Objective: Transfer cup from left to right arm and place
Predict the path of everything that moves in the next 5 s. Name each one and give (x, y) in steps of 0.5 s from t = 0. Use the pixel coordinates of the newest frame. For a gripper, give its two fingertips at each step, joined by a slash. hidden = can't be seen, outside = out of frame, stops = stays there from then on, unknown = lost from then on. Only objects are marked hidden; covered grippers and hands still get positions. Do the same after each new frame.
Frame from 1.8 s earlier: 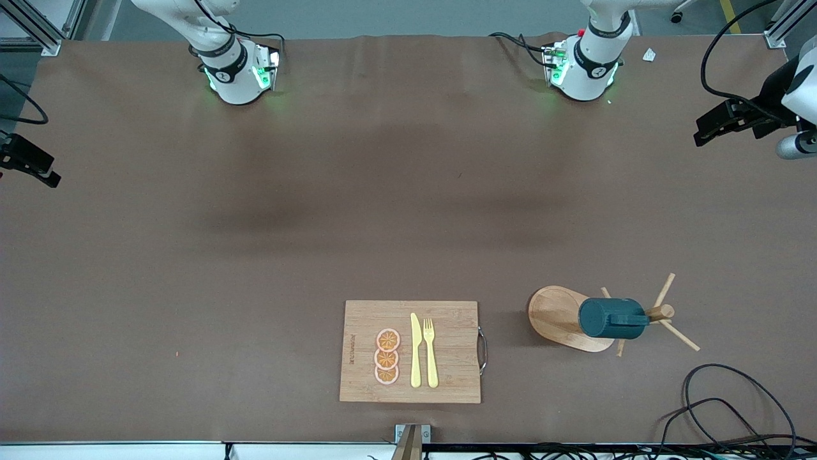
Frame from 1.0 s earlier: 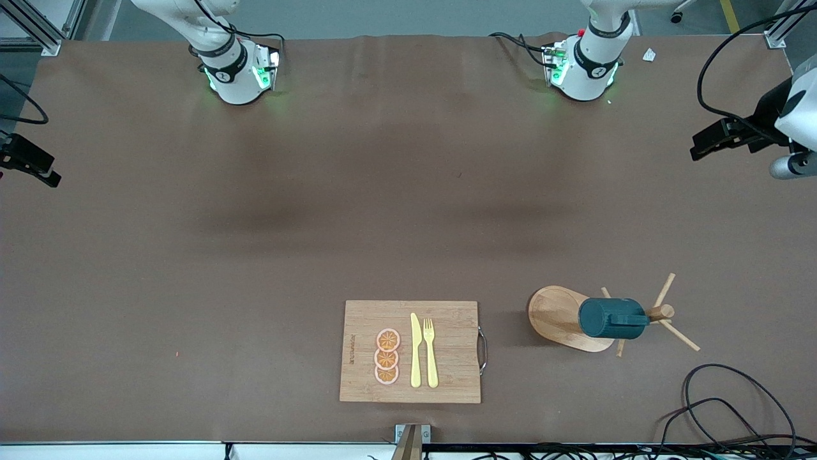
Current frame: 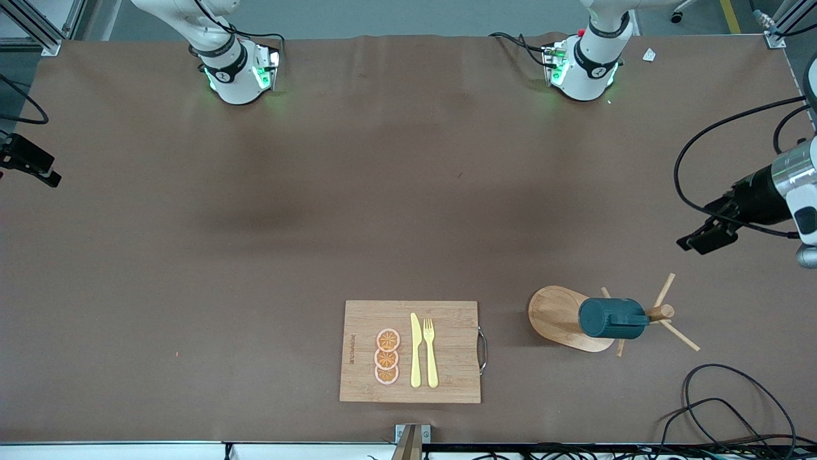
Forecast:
dark teal cup: (613, 318) (613, 318) (613, 318) (613, 318) (613, 318) (612, 319) (611, 323) (612, 325) (602, 322) (566, 308) (492, 281)
robot's left gripper: (682, 245)/(707, 212) (667, 291)/(671, 249) (645, 315)/(640, 271) (640, 335)/(627, 291) (624, 338)/(613, 295) (621, 341)/(611, 300) (620, 342)/(610, 303) (619, 342)/(609, 306) (622, 346)/(611, 308) (576, 329)/(577, 293) (480, 293)/(503, 268)

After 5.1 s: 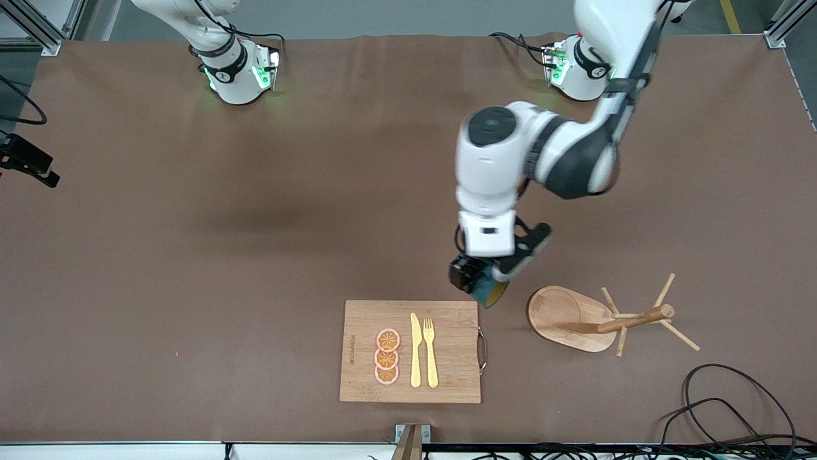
dark teal cup: (483, 282) (430, 261) (391, 246) (384, 243) stops
robot's left gripper: (469, 290)/(494, 266) (401, 263)/(430, 249) (370, 247)/(399, 243) (368, 245)/(399, 243) (359, 198)/(390, 192) (348, 161)/(382, 149) (399, 183)/(441, 165) (563, 202)/(615, 188) (635, 186)/(690, 176) (643, 181)/(700, 174) (675, 175)/(733, 174)
robot's right gripper: outside/(54, 182) outside/(54, 182) outside/(54, 182) outside/(54, 182) outside/(53, 182) (8, 179)/(62, 183) (31, 174)/(82, 177) (64, 166)/(108, 177) (125, 158)/(166, 178) (239, 181)/(274, 205) (339, 214)/(369, 238)

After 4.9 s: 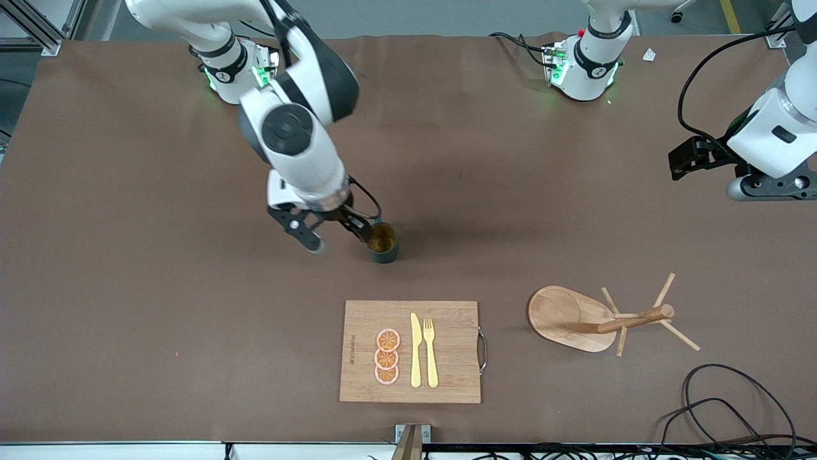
dark teal cup: (382, 241) hidden hidden hidden hidden hidden (174, 310) (176, 310) stops
robot's left gripper: (675, 175)/(734, 174) (676, 168)/(735, 168) (679, 138)/(739, 138) (682, 138)/(738, 137) (688, 142)/(743, 139) (687, 142)/(742, 139) (688, 143)/(743, 140) (688, 143)/(743, 140) (683, 142)/(738, 140) stops
robot's right gripper: (331, 210)/(361, 235) (371, 233)/(399, 255) (378, 238)/(405, 255) (387, 245)/(394, 249) (354, 261)/(356, 261) (249, 292)/(251, 292) (170, 306)/(172, 306) (182, 302)/(184, 301) (175, 305)/(192, 298) (118, 317)/(159, 304) (83, 282)/(130, 273)

